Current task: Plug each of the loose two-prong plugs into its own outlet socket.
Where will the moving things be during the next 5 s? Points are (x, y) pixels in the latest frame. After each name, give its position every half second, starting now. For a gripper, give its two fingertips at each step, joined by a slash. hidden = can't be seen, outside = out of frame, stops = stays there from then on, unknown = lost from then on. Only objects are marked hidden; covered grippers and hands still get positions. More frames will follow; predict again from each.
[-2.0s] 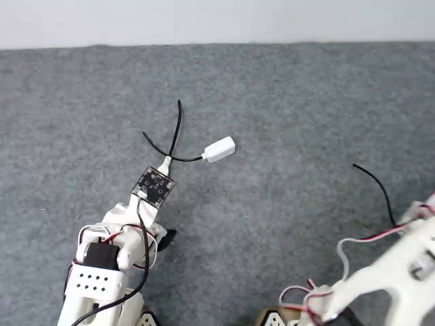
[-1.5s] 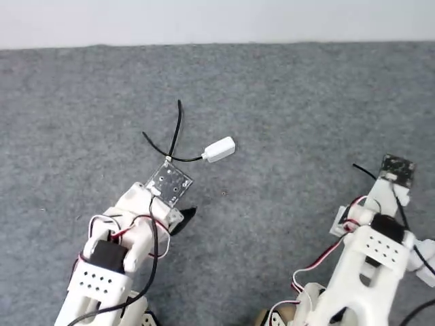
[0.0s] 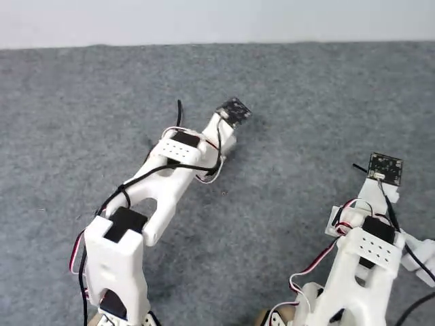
white outlet socket with black cord: (215, 151) (217, 149) (217, 149) (219, 148) (220, 147) (224, 149) (227, 154) (224, 173) (224, 177) stops
white two-prong plug with black cord: (165, 164) (165, 164) (165, 164) (165, 164) (165, 164) (153, 170) (143, 175) stops
left gripper: (210, 147)/(227, 158) (209, 151)/(227, 160) (211, 147)/(226, 158) (213, 146)/(225, 156) (214, 145)/(224, 154) (218, 144)/(232, 149) (221, 148)/(237, 149) (217, 167)/(233, 167) (217, 167)/(255, 177) (221, 158)/(237, 167) (214, 161)/(229, 169)
right gripper: (352, 222)/(340, 219) (346, 223)/(334, 221) (345, 224)/(332, 223) stops

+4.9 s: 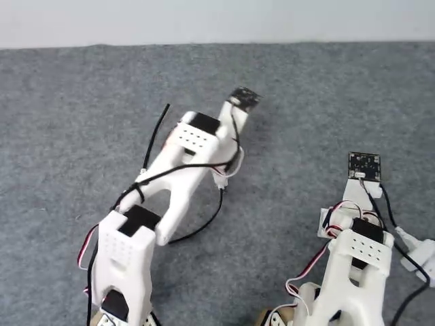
white outlet socket with black cord: (220, 176) (226, 177) (233, 178) (229, 176) (208, 169) (197, 164) (190, 161) (184, 162) (178, 163) (175, 164) (174, 165)
left gripper: (212, 160)/(227, 168) (222, 166)/(236, 174) (232, 172)/(245, 181) (230, 173)/(242, 182) (209, 162)/(222, 169) (196, 157)/(209, 163) (187, 154)/(200, 160) (179, 154)/(192, 159) (171, 154)/(184, 158) (166, 154)/(179, 158) (164, 155)/(177, 159)

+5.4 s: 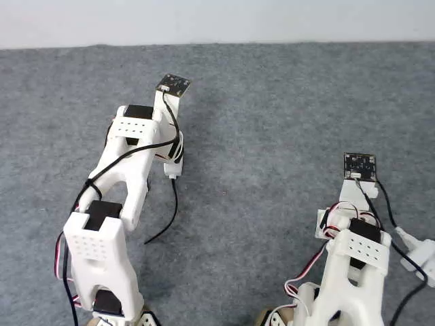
white two-prong plug with black cord: hidden (143, 175) (143, 175) (143, 175) (143, 175) (143, 175) (145, 179) (143, 178) (174, 164) (235, 167) (276, 181)
left gripper: (162, 155)/(175, 159) (135, 143)/(146, 146) (112, 164)/(123, 165) (85, 171)/(96, 170) (64, 171)/(75, 167) (54, 173)/(65, 168) (55, 173)/(66, 168) (59, 173)/(70, 168) (74, 168)/(85, 164) (96, 163)/(107, 162) (133, 163)/(144, 164)
right gripper: (340, 225)/(328, 223) (340, 225)/(328, 223) (293, 213)/(280, 214) (227, 197)/(213, 199) (174, 183)/(158, 185) (151, 177)/(135, 179) (152, 179)/(138, 181) (147, 175)/(138, 178) (180, 161)/(170, 164) (241, 163)/(231, 164) (281, 176)/(271, 176)

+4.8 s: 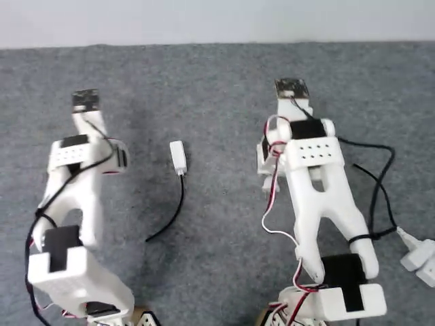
white two-prong plug with black cord: (273, 177) (280, 189) (280, 191) (279, 193) (279, 193) (280, 195) (264, 184) (234, 170) (219, 182) (220, 185) (236, 181)
left gripper: (109, 162)/(121, 161) (167, 165)/(179, 168) (157, 165)/(168, 167) (150, 165)/(162, 166) (150, 165)/(162, 166) (152, 165)/(163, 167) (155, 166)/(166, 168) (160, 170)/(171, 175) (168, 179)/(178, 186) (164, 198)/(174, 206) (166, 189)/(176, 196)
right gripper: (279, 171)/(268, 172) (285, 183)/(275, 183) (288, 188)/(273, 186) (289, 191)/(271, 189) (289, 192)/(270, 190) (288, 193)/(271, 192) (271, 185)/(258, 186) (240, 175)/(229, 178) (224, 183)/(213, 188) (224, 183)/(213, 188) (240, 180)/(230, 184)

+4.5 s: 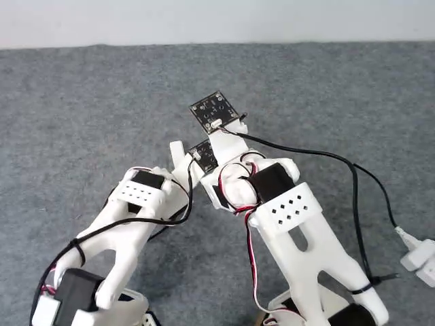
white outlet socket with black cord: (178, 161) (178, 161) (178, 161) (177, 161) (171, 164) (164, 166) (164, 166) (164, 166) (164, 166) (168, 167) (172, 167)
white two-prong plug with black cord: (220, 185) (236, 181) (252, 177) (262, 175) (262, 175) (258, 176) (249, 179) (242, 180) (241, 180) (236, 174) (230, 166)
left gripper: (164, 198)/(174, 206) (166, 189)/(176, 196) (168, 180)/(179, 185) (175, 162)/(188, 167) (165, 153)/(180, 157) (156, 159)/(170, 162) (156, 160)/(170, 163) (156, 160)/(170, 164) (156, 161)/(170, 164) (160, 161)/(174, 164) (166, 160)/(180, 164)
right gripper: (224, 183)/(213, 188) (240, 180)/(230, 184) (257, 177)/(246, 180) (267, 175)/(256, 177) (267, 175)/(256, 177) (263, 176)/(253, 178) (254, 179)/(243, 181) (248, 179)/(237, 183) (247, 179)/(236, 183) (241, 170)/(230, 173) (234, 158)/(223, 161)

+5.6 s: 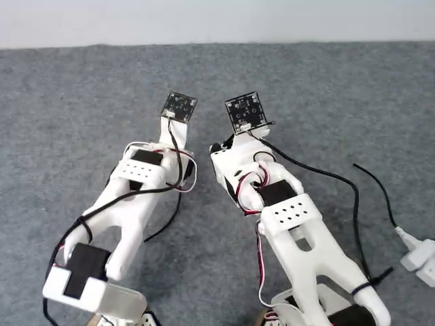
white outlet socket with black cord: (178, 168) (172, 151) (171, 151) (166, 152) (159, 154) (153, 155) (142, 155) (136, 154) (145, 159) (160, 170) (176, 180)
white two-prong plug with black cord: (222, 156) (222, 156) (222, 156) (222, 156) (222, 156) (222, 158) (222, 159) (222, 159) (225, 159) (230, 159) (235, 160)
left gripper: (173, 160)/(187, 164) (162, 154)/(176, 156) (163, 148)/(178, 149) (162, 148)/(176, 147) (155, 149)/(171, 148) (147, 153)/(167, 154) (134, 159)/(157, 160) (128, 160)/(151, 162) (138, 164)/(159, 167) (154, 174)/(174, 176) (170, 183)/(188, 184)
right gripper: (225, 144)/(214, 147) (224, 144)/(213, 147) (225, 144)/(214, 147) (225, 145)/(214, 147) (225, 145)/(214, 147) (225, 146)/(215, 149) (226, 147)/(215, 150) (226, 147)/(215, 150) (229, 148)/(218, 150) (234, 149)/(223, 151) (240, 150)/(229, 151)

